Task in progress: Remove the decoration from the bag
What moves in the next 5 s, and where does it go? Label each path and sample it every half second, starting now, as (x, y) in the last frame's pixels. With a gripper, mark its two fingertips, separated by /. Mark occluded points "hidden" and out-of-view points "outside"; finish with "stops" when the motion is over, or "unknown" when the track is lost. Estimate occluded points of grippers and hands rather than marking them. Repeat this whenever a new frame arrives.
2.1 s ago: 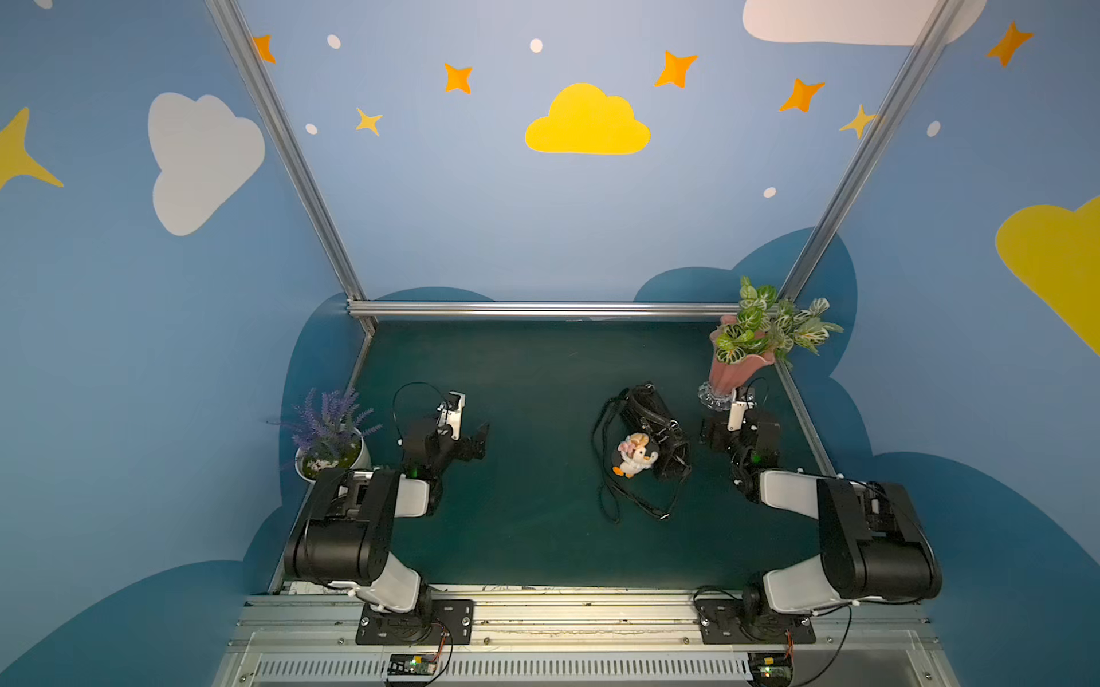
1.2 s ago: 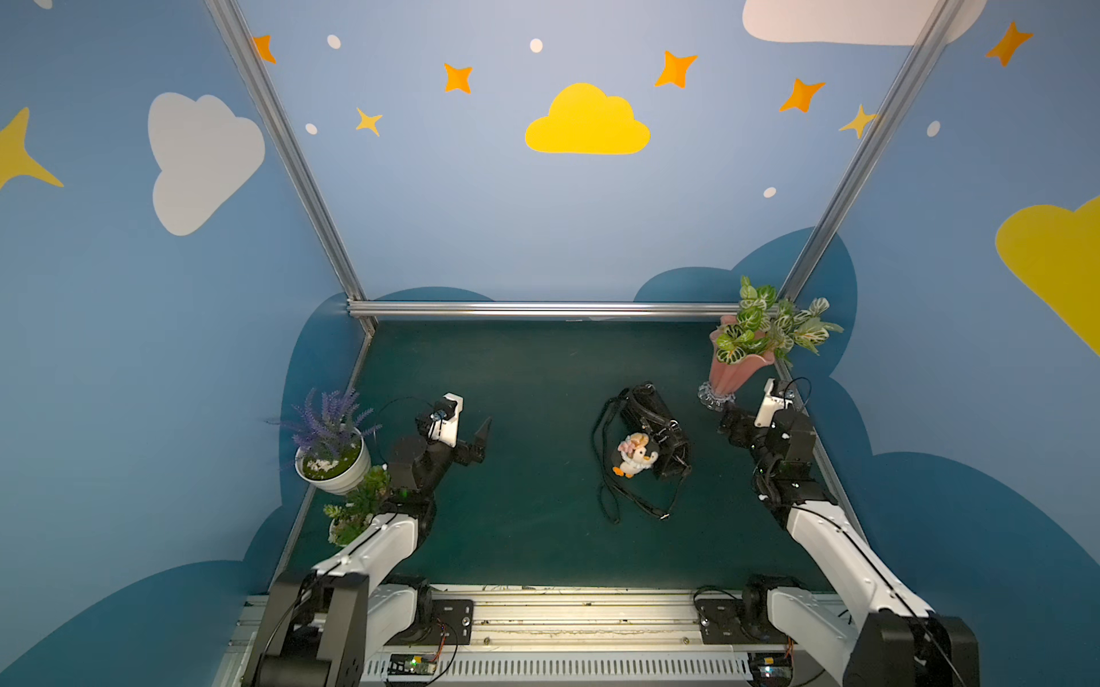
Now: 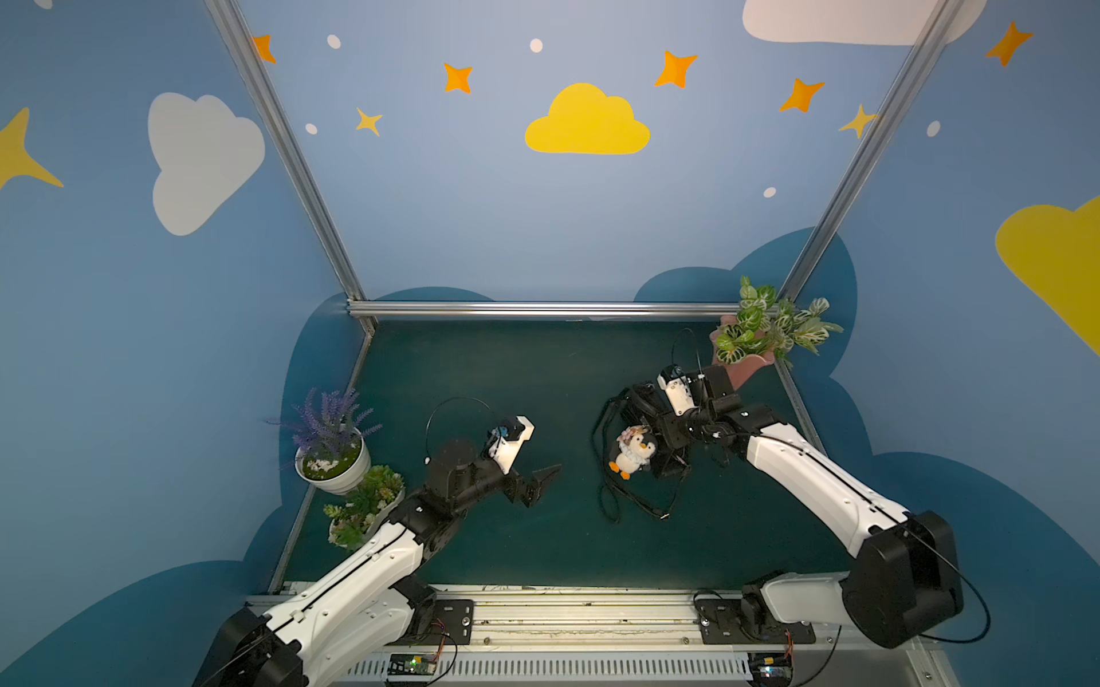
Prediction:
black handbag with strap: (648, 438) (644, 436) (606, 454) (587, 469) (583, 472) stops
plush penguin charm: (632, 452) (629, 452) (599, 484) (589, 506) stops
left gripper: (562, 465)/(543, 489) (564, 459)/(543, 484) (570, 474)/(550, 495) (576, 482)/(558, 502) (584, 488)/(567, 505) (598, 487)/(584, 506) (612, 486)/(600, 507) (613, 484)/(603, 505) (610, 479)/(602, 498) (609, 476)/(602, 492) (610, 473)/(604, 484)
right gripper: (648, 417)/(660, 440) (650, 426)/(655, 436) (623, 442)/(628, 451) (611, 451)/(620, 464) (618, 450)/(632, 470) (632, 452)/(646, 473) (646, 453)/(660, 476) (643, 452)/(660, 474) (644, 452)/(660, 474) (644, 450)/(660, 474) (625, 456)/(641, 475)

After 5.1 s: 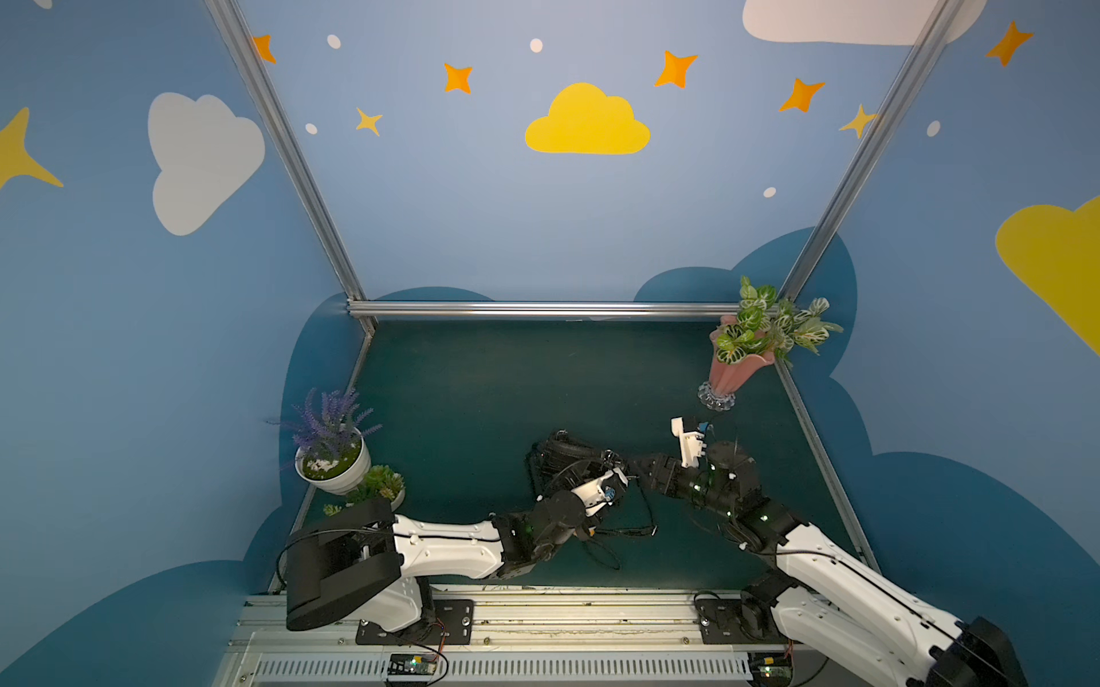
plush penguin charm: (588, 508) (586, 508) (586, 506) (586, 505) (586, 505) (586, 505) (587, 504) (588, 503) (591, 497) (588, 485) (586, 483)
right gripper: (621, 457)/(636, 476) (617, 460)/(624, 467) (621, 458)/(626, 464) (622, 457)/(627, 464) (622, 457)/(627, 464) (621, 457)/(626, 464) (621, 457)/(626, 464) (621, 457)/(626, 464) (621, 455)/(626, 462) (615, 452)/(619, 459) (598, 459)/(604, 473)

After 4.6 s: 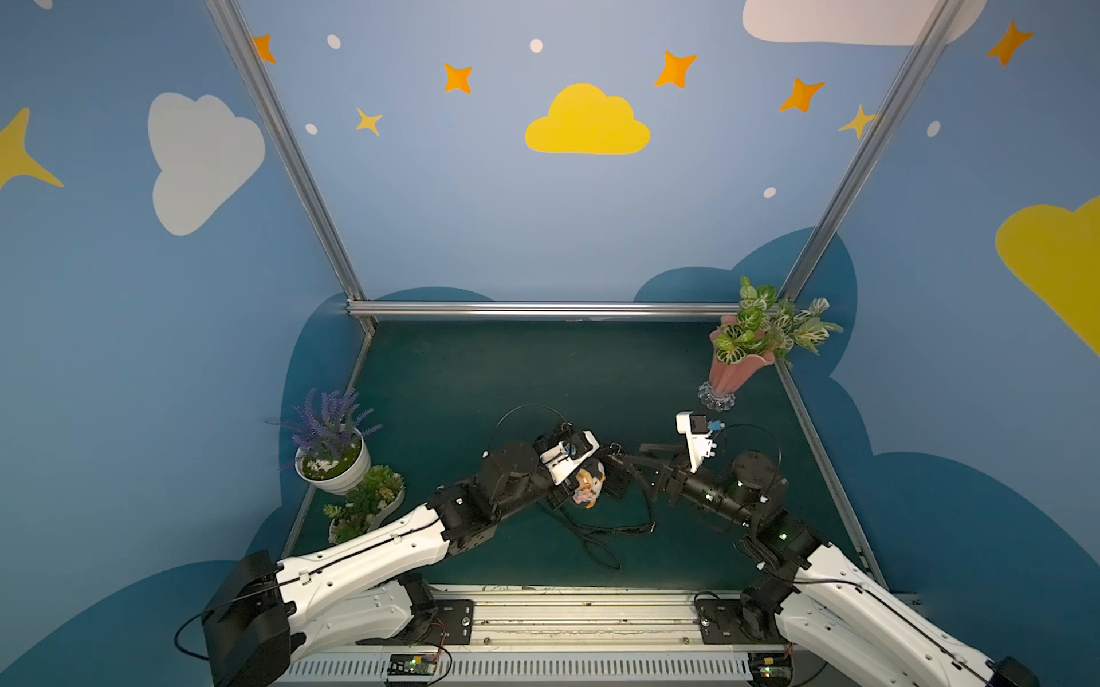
plush penguin charm: (586, 483) (586, 483) (584, 483) (579, 480) (577, 479) (606, 468) (663, 465) (695, 476) (694, 479) (691, 467) (684, 457)
left gripper: (605, 457)/(602, 465) (599, 456)/(595, 464) (595, 453)/(591, 462) (590, 452)/(586, 461) (589, 449)/(581, 468) (575, 443)/(559, 473) (555, 450)/(535, 484) (540, 462)/(521, 496) stops
right gripper: (614, 452)/(617, 459) (594, 460)/(601, 477) (586, 460)/(598, 486) (581, 458)/(594, 484) (580, 459)/(589, 477) (614, 452)/(620, 470) (671, 450)/(675, 470) (697, 463)/(702, 479) (691, 464)/(698, 476) (684, 450)/(694, 459) (660, 433)/(679, 445)

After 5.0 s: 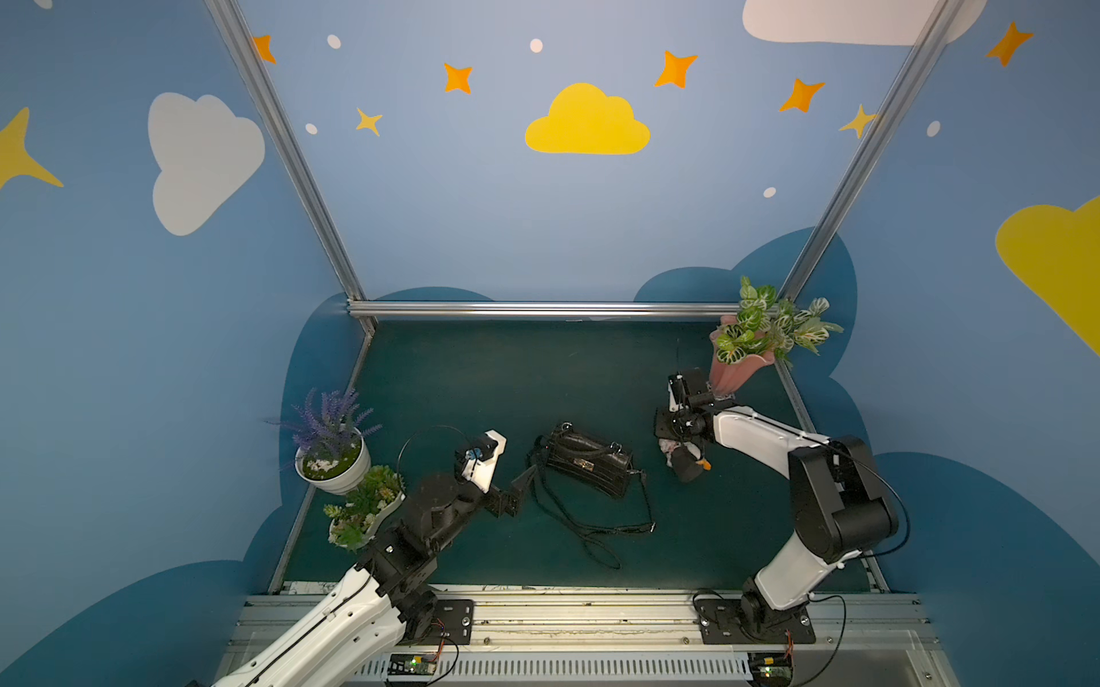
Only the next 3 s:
left gripper: (538, 465)/(519, 500) (524, 456)/(510, 489) (510, 446)/(502, 479) (488, 442)/(484, 462) (485, 433)/(481, 451) stops
right gripper: (660, 433)/(679, 445) (689, 434)/(698, 453) (719, 435)/(717, 462) (749, 447)/(739, 467) (740, 441)/(734, 460) (696, 426)/(696, 445) (698, 424)/(698, 443)

